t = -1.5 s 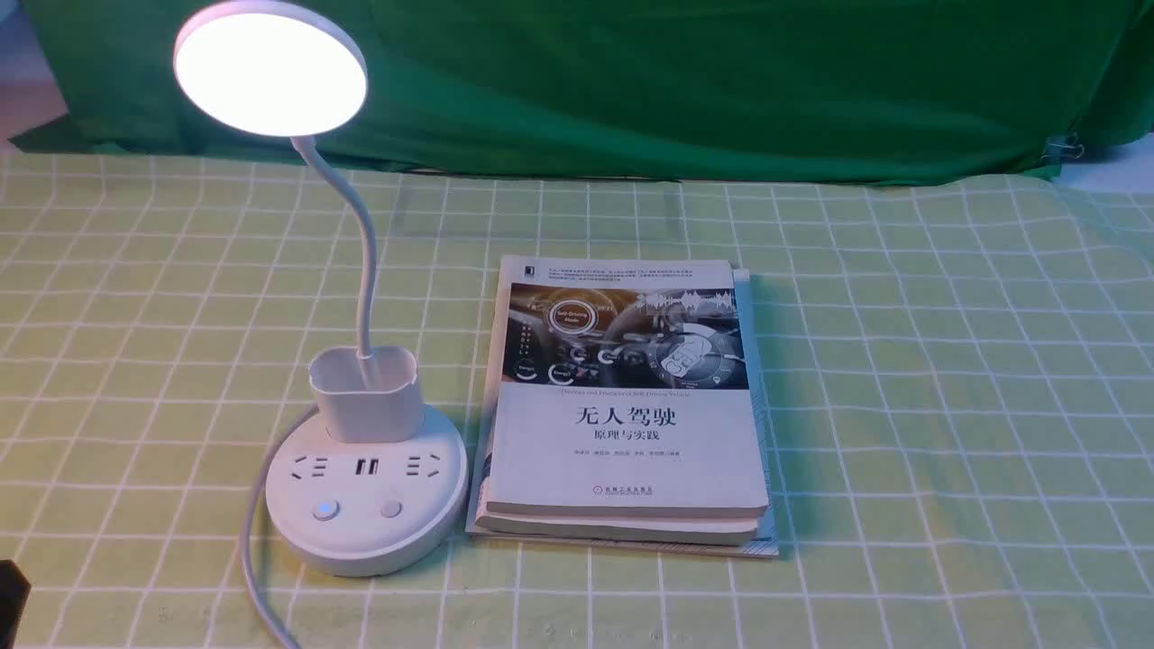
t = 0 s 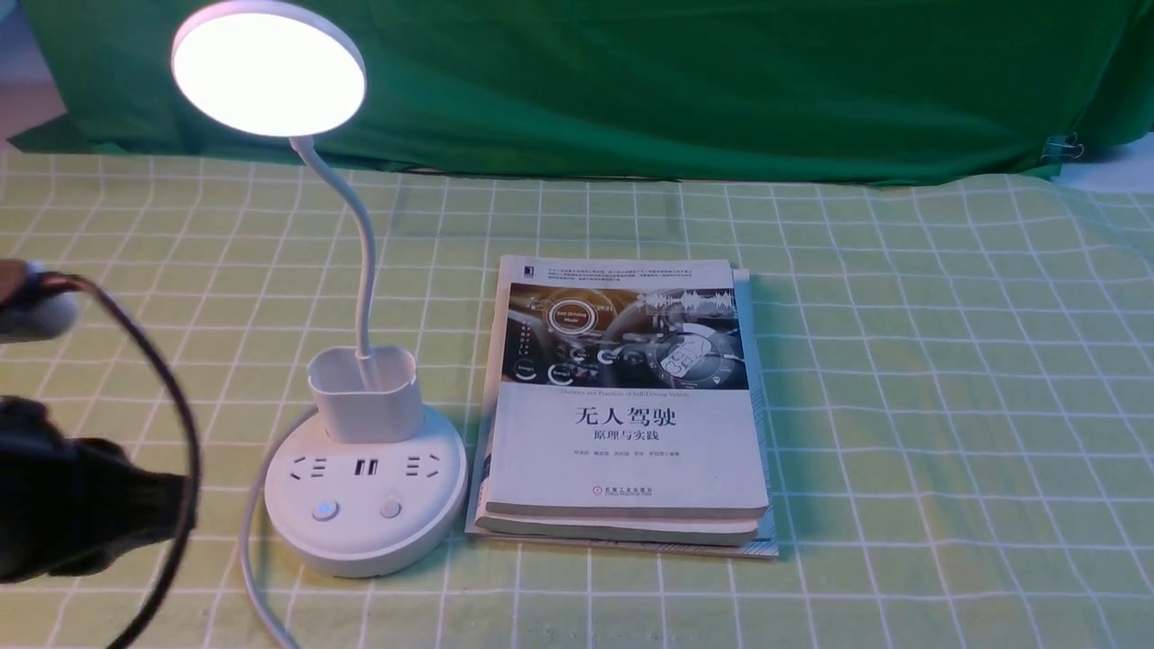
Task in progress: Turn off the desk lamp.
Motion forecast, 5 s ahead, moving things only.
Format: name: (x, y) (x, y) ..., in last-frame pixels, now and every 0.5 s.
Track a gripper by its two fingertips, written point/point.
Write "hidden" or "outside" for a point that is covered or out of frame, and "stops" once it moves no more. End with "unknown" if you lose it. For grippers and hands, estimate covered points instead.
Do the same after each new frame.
robot's left gripper: (146, 510)/(146, 510) (387, 527)/(387, 527) (398, 506)/(398, 506) (396, 494)/(396, 494) (323, 503)/(323, 503) (203, 493)/(204, 493) (76, 463)/(77, 463) outside outside stops

